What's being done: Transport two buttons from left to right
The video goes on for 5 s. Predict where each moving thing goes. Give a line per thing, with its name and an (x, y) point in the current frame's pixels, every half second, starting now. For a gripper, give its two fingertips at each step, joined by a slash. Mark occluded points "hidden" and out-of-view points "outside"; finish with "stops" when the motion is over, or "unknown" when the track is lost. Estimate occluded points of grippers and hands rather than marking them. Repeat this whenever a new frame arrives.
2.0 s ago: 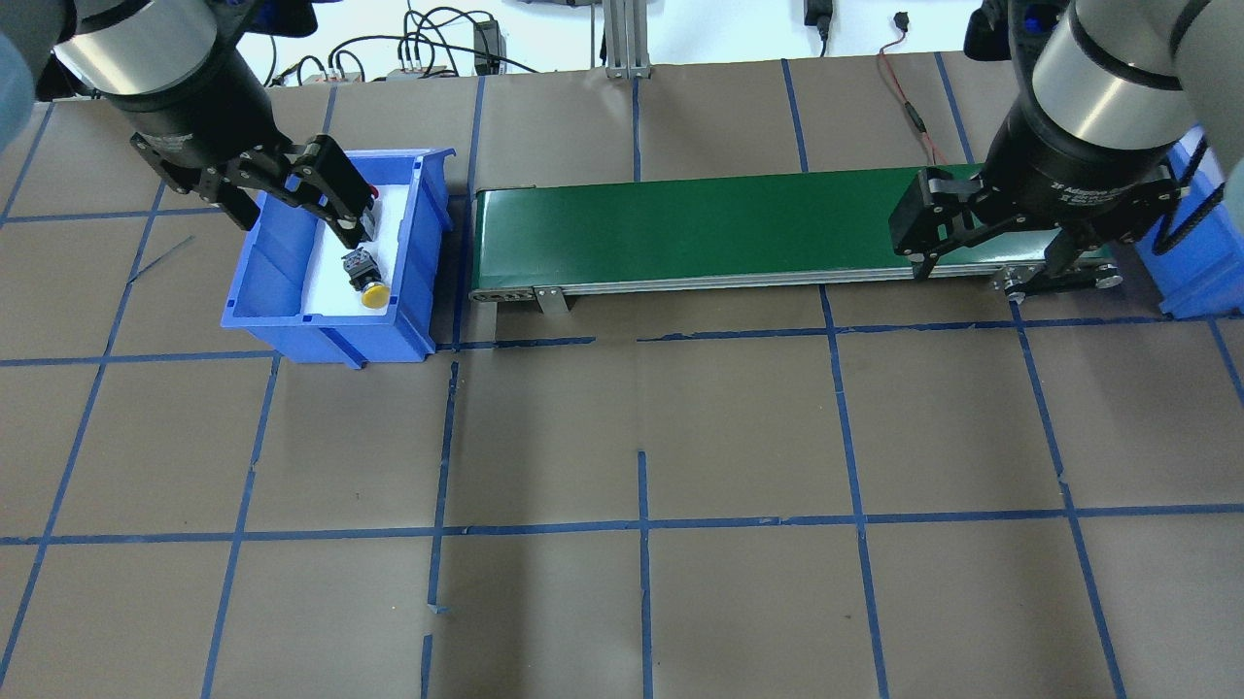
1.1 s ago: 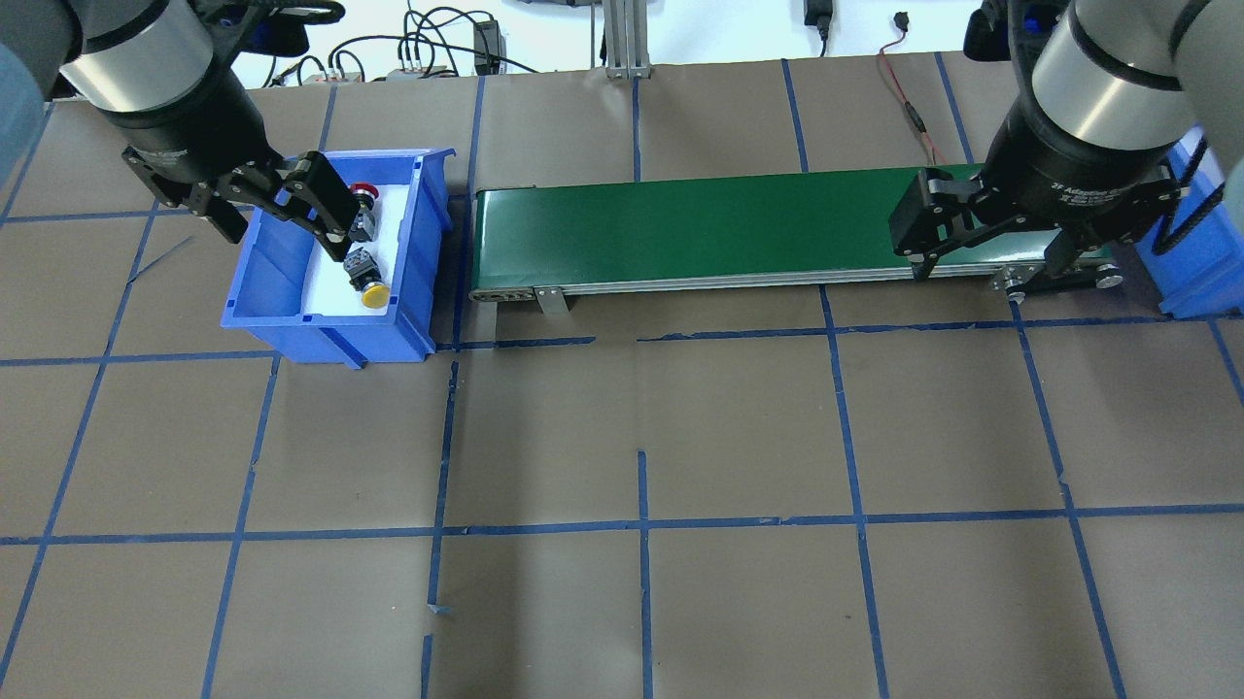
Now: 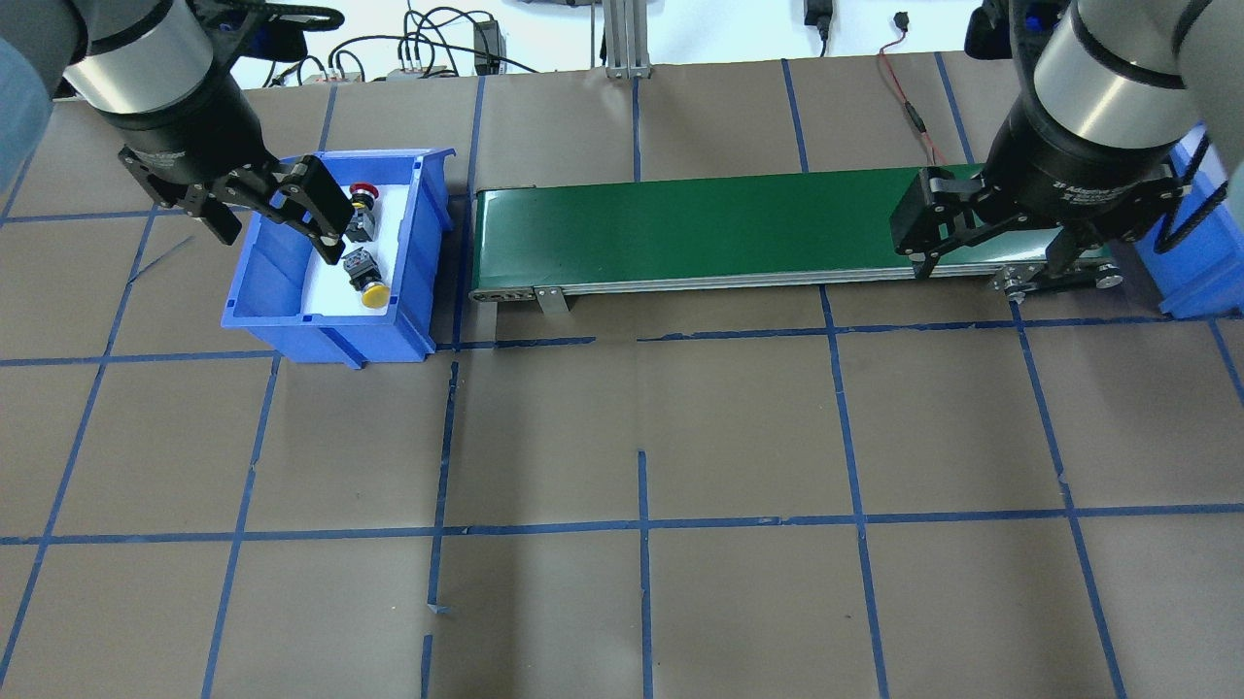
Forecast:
robot's left gripper: (239, 238)/(334, 255) (240, 237)/(335, 254) (240, 234)/(335, 251) (239, 233)/(334, 250) (236, 231)/(332, 249) (234, 232)/(330, 249) (223, 230)/(321, 246) (230, 227)/(324, 241) (223, 189)/(306, 193) (263, 178)/(334, 177) (289, 181)/(354, 179)

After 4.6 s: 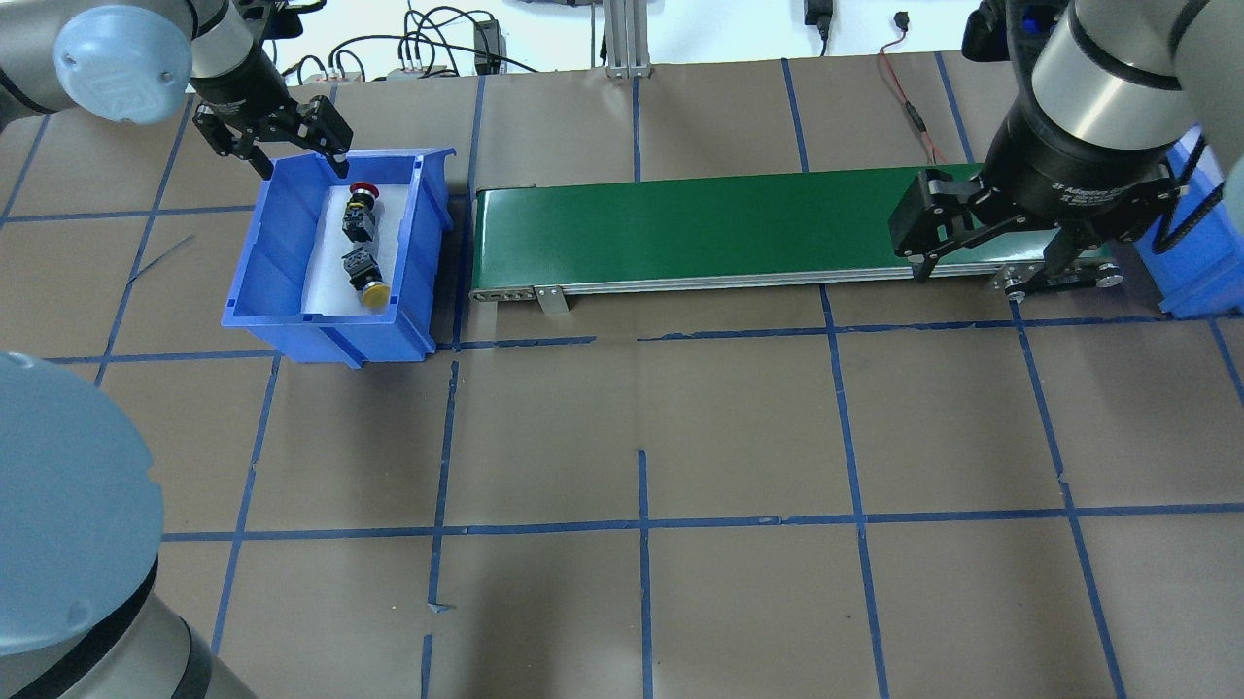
red push button: (360, 212) (360, 212) (360, 212) (356, 206) (352, 200) (346, 192) (317, 153) (338, 123) (414, 127) (466, 144) (506, 166)
robot's left gripper: (270, 174)/(340, 172) (295, 187)/(357, 185) (321, 212)/(368, 210) (329, 224)/(376, 221) (335, 229)/(378, 227) (332, 199)/(354, 198) (287, 157)/(314, 156) (314, 132)/(344, 130) (430, 147)/(458, 144) (493, 158)/(519, 154) (526, 180)/(551, 177)

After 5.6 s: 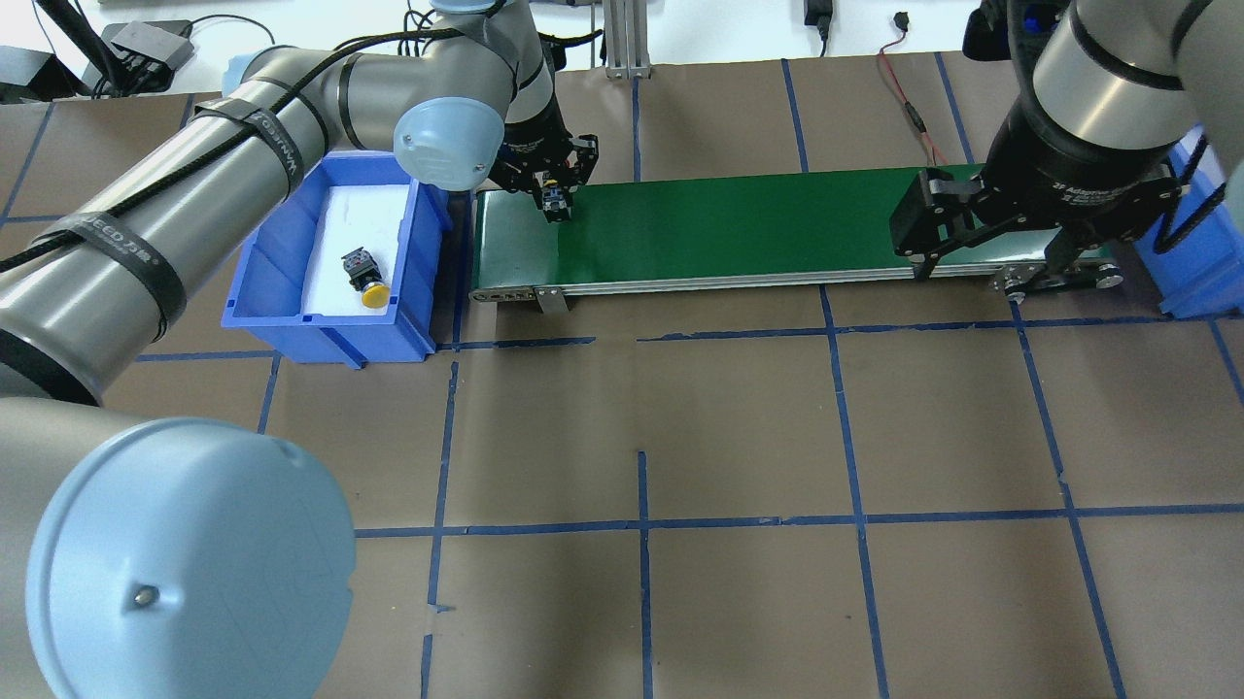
red push button: (554, 192) (556, 203) (557, 213) (571, 211) (585, 210) (595, 210) (605, 210) (615, 209) (625, 208) (634, 208) (644, 208)
robot's left gripper: (541, 201)/(565, 198) (541, 216)/(567, 213) (520, 215)/(571, 209) (412, 166)/(485, 152) (269, 166)/(345, 154) (267, 199)/(342, 189) (283, 218)/(348, 206) (277, 231)/(347, 215) (287, 249)/(354, 231) (302, 258)/(367, 237) (315, 278)/(379, 257)
robot's right gripper: (923, 271)/(1048, 265) (922, 271)/(1047, 265) (923, 270)/(1047, 264) (919, 271)/(1043, 265) (898, 266)/(1017, 261) (842, 252)/(951, 245) (772, 231)/(870, 219) (698, 225)/(785, 211) (641, 201)/(721, 190) (613, 200)/(685, 190) (622, 214)/(691, 203)

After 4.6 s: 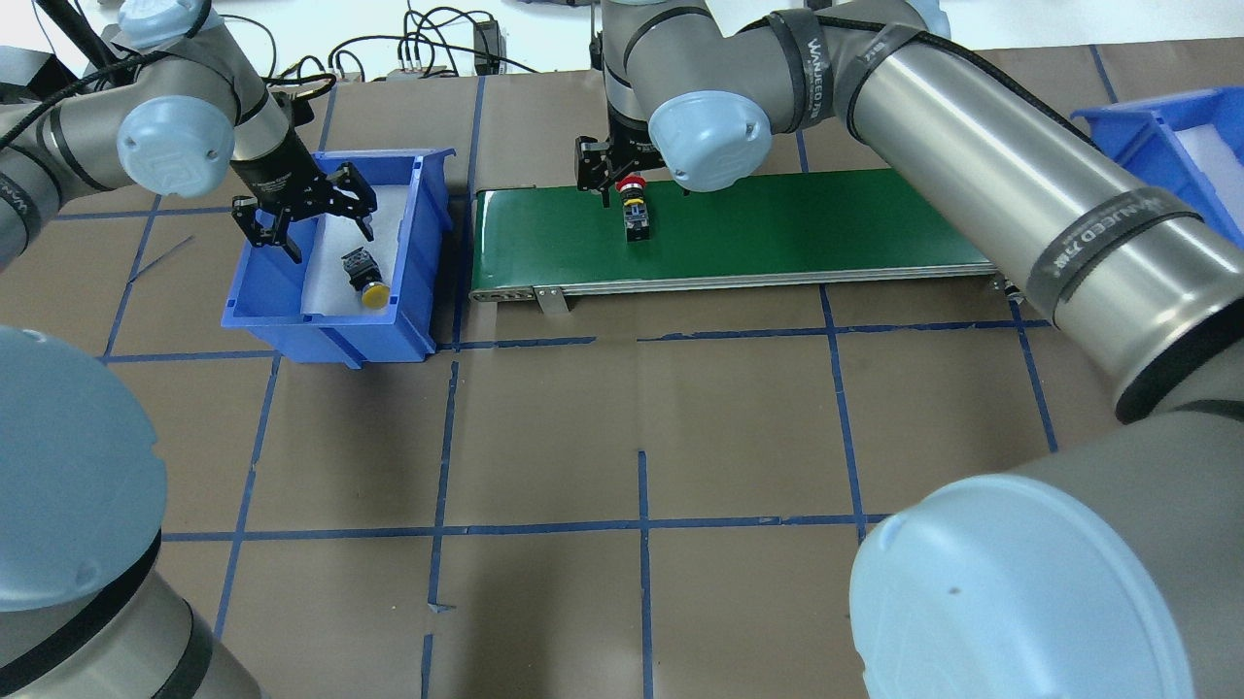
red push button: (636, 208) (647, 208) (655, 208) (658, 208) (683, 192) (773, 155) (944, 157) (1132, 170) (1242, 175) hidden hidden
yellow push button: (365, 278) (365, 278) (364, 277) (353, 268) (333, 247) (313, 216) (371, 185) (447, 155) (521, 172) (552, 188) (560, 202)
robot's left gripper: (306, 262)/(370, 241) (317, 281)/(380, 260) (330, 288)/(383, 271) (340, 278)/(368, 269) (317, 252)/(348, 243) (293, 215)/(327, 205) (345, 161)/(383, 152) (423, 148)/(459, 140) (501, 170)/(533, 162) (533, 190)/(565, 183) (537, 198)/(568, 191)
robot's right gripper: (615, 205)/(686, 194) (623, 217)/(691, 205) (626, 224)/(689, 213) (642, 230)/(681, 222) (674, 215)/(698, 208) (783, 172)/(810, 163) (959, 151)/(987, 139) (1164, 198)/(1193, 188) outside outside outside

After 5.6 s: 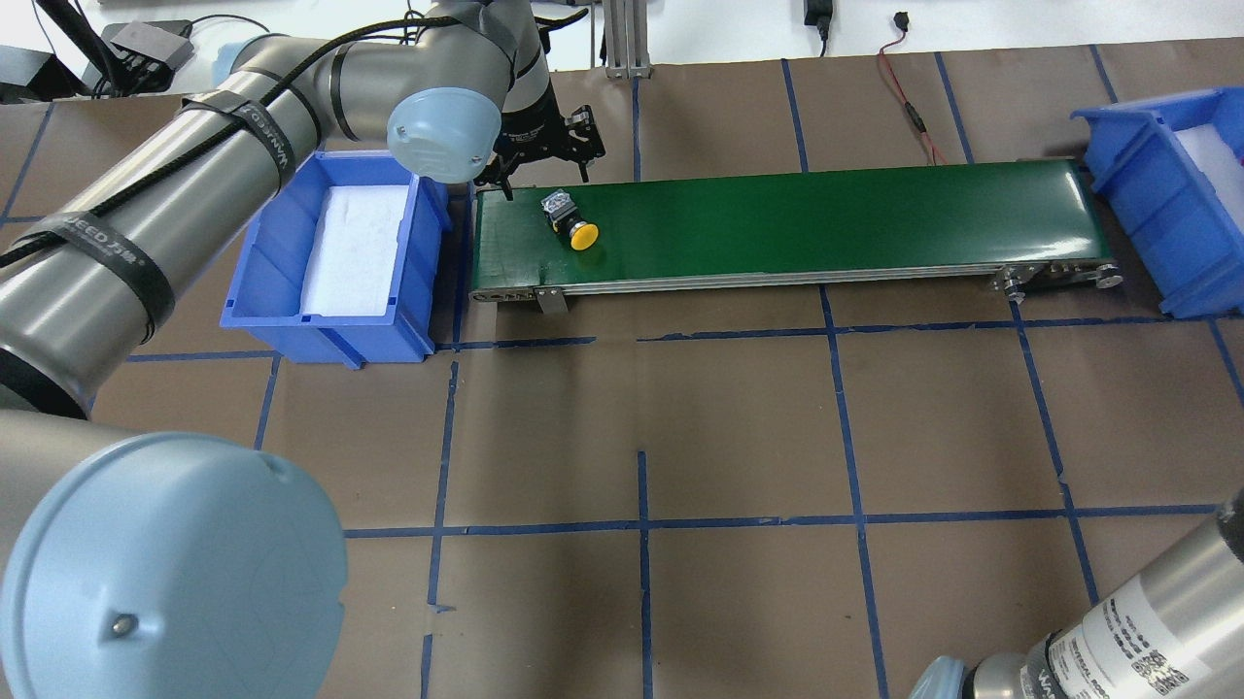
red push button: hidden (1241, 189) (1236, 202) (1234, 206) (1237, 213) stops
yellow push button: (570, 219) (581, 219) (592, 219) (601, 217) (613, 217) (625, 217) (635, 217) (645, 217) (655, 217) (669, 216) (678, 215)
robot's left gripper: (510, 192)/(579, 175) (450, 173)/(524, 166) (361, 170)/(444, 184) (344, 180)/(433, 193) (307, 192)/(400, 209) (328, 190)/(420, 199) (306, 192)/(400, 204) (300, 194)/(393, 204) (297, 195)/(391, 204) (289, 263)/(385, 274) (285, 288)/(382, 299)
robot's right gripper: outside outside outside outside outside outside outside outside (1169, 82)/(1215, 65) (1053, 76)/(1108, 57) (942, 143)/(1028, 121)

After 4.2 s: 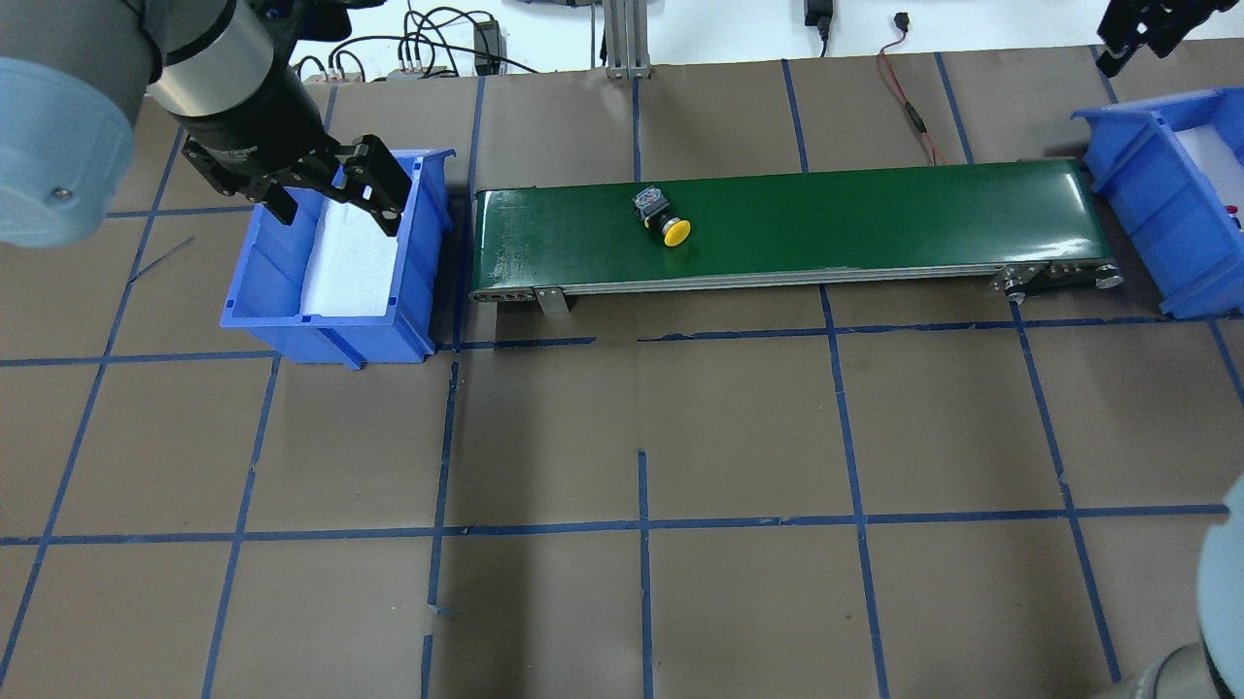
yellow push button: (663, 216) (674, 216) (682, 214) (692, 214) (704, 214) (712, 214) (722, 214) (736, 213) (746, 212) (757, 212) (766, 212)
robot's left gripper: (298, 216)/(392, 226) (285, 286)/(382, 297) (286, 288)/(383, 299) (288, 293)/(384, 304) stops
robot's right gripper: (1115, 63)/(1164, 44) (999, 113)/(1064, 92) (906, 148)/(1012, 128) (879, 153)/(987, 141) (869, 166)/(977, 160) (869, 173)/(975, 166) (861, 172)/(964, 165) (790, 169)/(875, 153) (738, 167)/(810, 148) (728, 171)/(796, 153) (726, 191)/(789, 173)

